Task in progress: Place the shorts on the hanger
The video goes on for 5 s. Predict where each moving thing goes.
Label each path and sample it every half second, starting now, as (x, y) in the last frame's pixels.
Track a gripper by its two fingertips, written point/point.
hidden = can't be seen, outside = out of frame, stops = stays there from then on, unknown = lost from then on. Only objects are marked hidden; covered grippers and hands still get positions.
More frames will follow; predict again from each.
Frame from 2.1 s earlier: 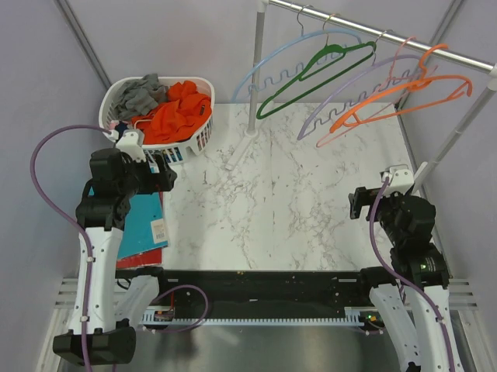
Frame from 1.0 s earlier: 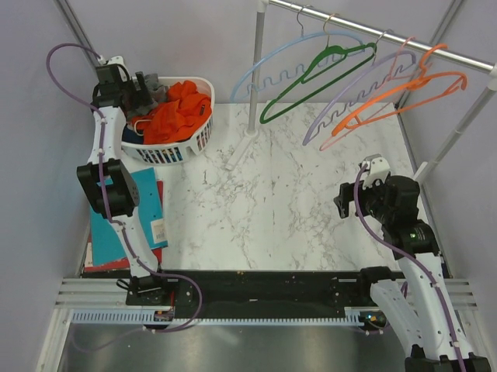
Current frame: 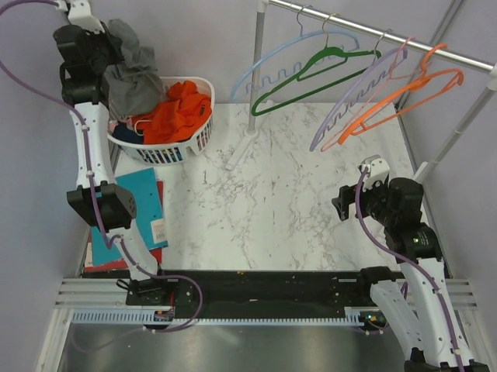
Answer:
grey drawstring shorts: (134, 75) (150, 77) (180, 135) (211, 184) (216, 188) (219, 190) (233, 197) (262, 208) (260, 219) stops
robot's left gripper: (119, 39)/(119, 39) outside (146, 65)/(146, 65) (203, 130)/(203, 130) (205, 133)/(205, 133) (208, 137)/(208, 137) (203, 144)/(203, 144) (211, 181)/(213, 183) (216, 213)/(216, 240) (259, 236)/(253, 259) (260, 246)/(260, 246)
robot's right gripper: (333, 200)/(358, 189) (331, 197)/(356, 185) (324, 196)/(345, 182) (317, 196)/(336, 186) (274, 209)/(286, 202) (242, 204)/(253, 192) (269, 193)/(269, 193) (302, 190)/(302, 190) (308, 219)/(308, 219) (312, 226)/(312, 226) (314, 226)/(314, 226)

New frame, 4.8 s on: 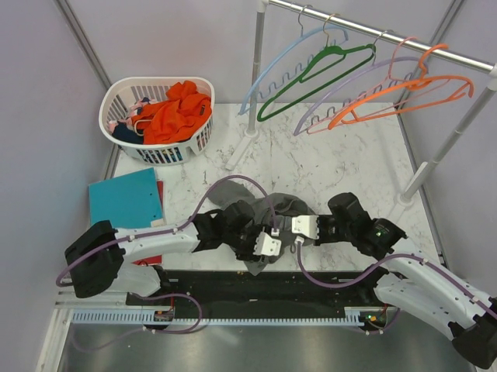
grey drawstring shorts: (260, 221) (262, 218) (259, 217) (259, 217) (259, 217) (262, 214) (267, 183) (261, 208) (260, 213) (262, 217) (262, 208)
light blue hanger: (294, 66) (294, 66) (295, 66) (294, 67) (293, 67) (296, 67) (294, 68) (296, 71) (297, 73) (300, 70) (303, 71)
lavender hanger: (359, 91) (358, 92) (358, 93) (358, 95) (357, 96) (370, 105) (373, 93) (374, 100) (370, 104) (364, 100) (363, 98)
thin pink hanger: (379, 102) (379, 102) (380, 104) (379, 105) (377, 105) (387, 102) (376, 90) (381, 99) (380, 105) stops
orange hanger: (405, 96) (405, 96) (405, 97) (405, 97) (403, 98) (407, 101) (409, 98) (405, 101) (404, 107) (402, 104) (404, 97)
robot's left gripper: (265, 242)/(262, 258) (234, 196)/(234, 196) (216, 193)/(216, 193) (215, 225)/(215, 225) (214, 228)/(214, 228) (211, 213)/(211, 213) (205, 137)/(205, 137) (211, 200)/(211, 200) (216, 209)/(216, 209) (220, 221)/(220, 221) (215, 198)/(217, 203)
robot's right gripper: (312, 227)/(312, 227) (318, 219)/(318, 219) (319, 219)/(319, 191) (315, 244)/(311, 218) (292, 229)/(291, 205) (299, 205)/(299, 205) (318, 143)/(318, 143) (303, 201)/(303, 201) (303, 214)/(303, 214) (301, 215)/(301, 215) (298, 213)/(299, 195)

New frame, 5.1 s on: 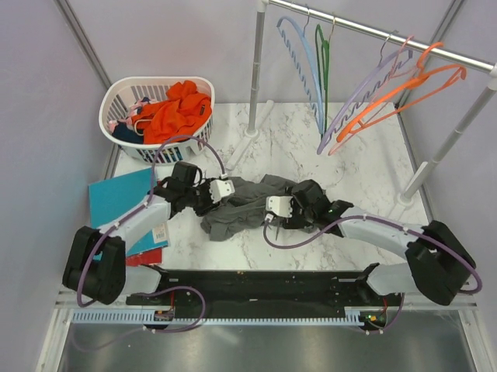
light blue hanger: (304, 71) (302, 71) (301, 73) (299, 73) (296, 73) (304, 73) (351, 86) (348, 87) (312, 96) (282, 165) (268, 217)
green hanger: (323, 81) (319, 83) (321, 83) (317, 83) (316, 83) (320, 84) (355, 96) (367, 108) (371, 104) (372, 99) (366, 105)
lavender hanger: (363, 98) (362, 99) (364, 98) (363, 99) (363, 99) (363, 100) (366, 102) (378, 112) (377, 106) stops
orange hanger: (405, 96) (401, 98) (403, 100) (404, 103) (405, 103) (409, 105) (408, 107) (405, 111) (402, 107) stops
robot's left gripper: (214, 197)/(217, 208) (216, 181)/(224, 204) (213, 179)/(224, 202) (208, 156)/(223, 179) (206, 155)/(222, 178) (207, 157)/(223, 181) (208, 157)/(224, 180) (210, 157)/(226, 179) (210, 158)/(226, 180) (210, 173)/(224, 198) (214, 192)/(218, 221)
robot's right gripper: (299, 216)/(301, 194) (297, 236)/(294, 207) (256, 183)/(268, 152) (284, 83)/(318, 80) (285, 73)/(314, 77) (299, 73)/(299, 73) (343, 94)/(343, 94) (336, 95)/(336, 95) (307, 102)/(307, 102) (293, 182)/(293, 182) (291, 231)/(291, 231)

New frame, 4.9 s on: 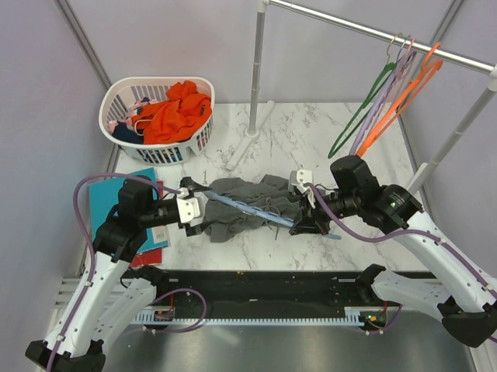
light blue hanger: (268, 215) (271, 224) (271, 226) (270, 218) (282, 202) (293, 194) (298, 204) (299, 213) (296, 208) (289, 204) (275, 200)
robot's left gripper: (213, 190)/(219, 219) (221, 224)/(221, 224) (223, 230)/(223, 230) (226, 226)/(226, 227) (203, 179)/(211, 187) (211, 186)/(220, 194) (210, 191)/(220, 198) (216, 206)/(225, 216) (219, 214)/(219, 214) (225, 200)/(225, 200) (232, 200)/(232, 200)
robot's right gripper: (290, 229)/(290, 229) (291, 237)/(291, 237) (274, 229)/(271, 203) (262, 213)/(262, 213) (276, 192)/(276, 192) (286, 185)/(286, 185) (285, 199)/(285, 199) (287, 208)/(287, 208) (285, 202)/(285, 202) (278, 198)/(278, 198) (269, 194)/(269, 194)

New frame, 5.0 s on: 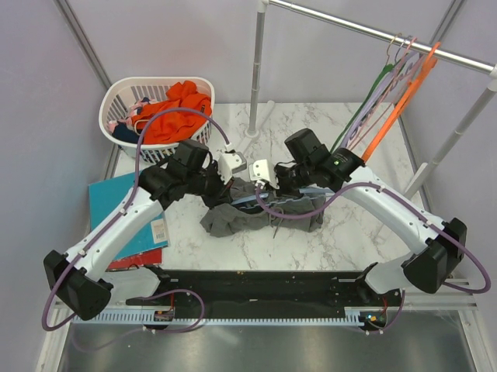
light blue hanger: (273, 199) (270, 199) (269, 200) (267, 201) (268, 216) (269, 220) (268, 221) (263, 206) (260, 197) (259, 195) (260, 201)
green hanger: (364, 105) (364, 102) (363, 102) (368, 105) (373, 101) stops
lavender hanger: (377, 104) (376, 103) (374, 103) (378, 105) (383, 103) (378, 105) (389, 103) (387, 105) stops
thin pink hanger: (381, 105) (381, 105) (381, 105) (383, 106) (387, 105) (392, 106) stops
orange hanger: (401, 107) (401, 108) (403, 109) (405, 110) (405, 108) (405, 110) (414, 108) stops
robot's left gripper: (233, 200)/(233, 200) (220, 185)/(232, 203) (218, 196)/(222, 218) (235, 204)/(236, 212) (232, 218)/(232, 220) (233, 219)/(233, 222) (232, 221)/(232, 224) (219, 214)/(219, 216) (216, 210)/(216, 212) (214, 213)/(215, 215) (212, 215)/(212, 218)
robot's right gripper: (268, 195)/(268, 195) (264, 193)/(264, 193) (264, 195)/(264, 195) (262, 196)/(262, 196) (269, 196)/(270, 175) (283, 192)/(289, 180) (294, 203)/(299, 194) (311, 200)/(311, 200) stops

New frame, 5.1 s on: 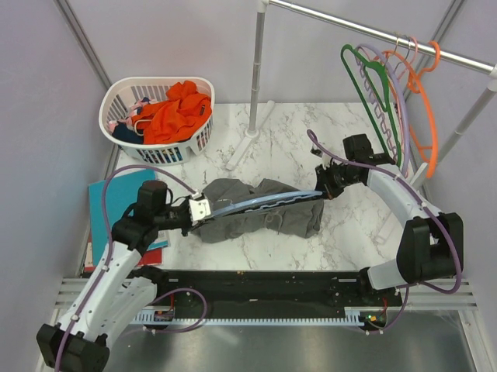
grey drawstring shorts: (259, 210) (257, 210) (256, 209) (256, 208) (252, 207) (249, 208) (251, 209) (256, 207) (269, 196) (273, 188) (273, 185)
light blue hanger: (260, 203) (259, 197) (258, 196) (256, 197) (251, 199) (248, 201) (249, 201) (255, 196) (270, 182) (272, 172) (272, 169)
robot's left gripper: (212, 215)/(213, 218) (211, 207)/(211, 209) (213, 200)/(213, 202) (210, 198)/(210, 201) (210, 199)/(211, 201) (212, 198)/(212, 201) (216, 197)/(217, 200) (215, 189)/(217, 196) (200, 183)/(209, 197) (206, 182)/(217, 193) (205, 169)/(205, 169)
robot's right gripper: (314, 197)/(314, 197) (317, 194)/(317, 194) (320, 189)/(320, 189) (320, 189)/(320, 189) (307, 185)/(310, 182) (291, 184)/(298, 167) (255, 199)/(255, 181) (253, 192)/(253, 192) (269, 177)/(269, 177) (271, 167)/(271, 167) (280, 159)/(280, 159)

